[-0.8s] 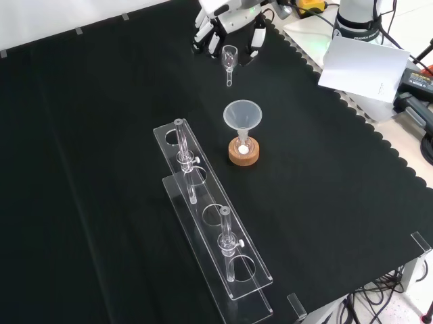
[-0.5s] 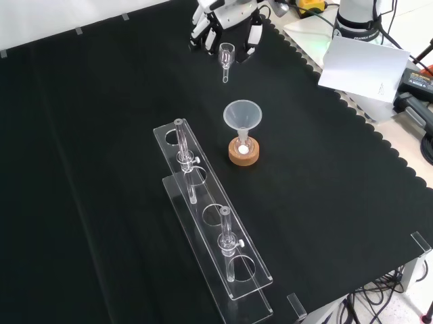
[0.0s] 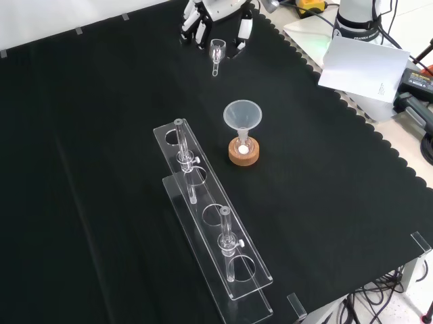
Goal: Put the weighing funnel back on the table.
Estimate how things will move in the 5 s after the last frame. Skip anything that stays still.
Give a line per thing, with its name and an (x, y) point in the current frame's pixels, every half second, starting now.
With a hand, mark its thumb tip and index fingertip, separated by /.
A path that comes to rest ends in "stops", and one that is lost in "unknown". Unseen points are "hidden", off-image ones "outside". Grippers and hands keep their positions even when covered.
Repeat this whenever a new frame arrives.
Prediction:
glass weighing funnel: (217, 55) (207, 58) (192, 69) (178, 82) (169, 102) (163, 116) (164, 124) (164, 133) (164, 138) stops
five-fingered robot hand: (231, 54)/(204, 49) (221, 57)/(194, 52) (206, 68)/(179, 63) (192, 81)/(165, 77) (182, 101)/(156, 98) (177, 114)/(151, 112) (177, 122)/(151, 121) (177, 130)/(152, 130) (177, 134)/(152, 136) stops

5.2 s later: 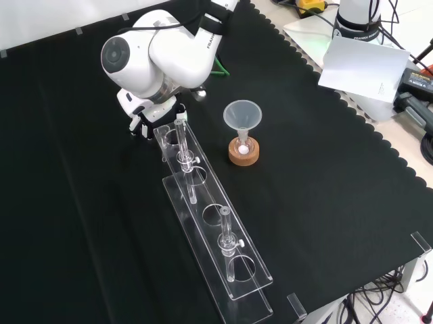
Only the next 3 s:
five-fingered robot hand: (177, 137)/(151, 138) (175, 139)/(150, 141) (175, 141)/(150, 143) (176, 138)/(149, 142) (183, 134)/(141, 140) (185, 122)/(139, 126) (189, 104)/(143, 102)

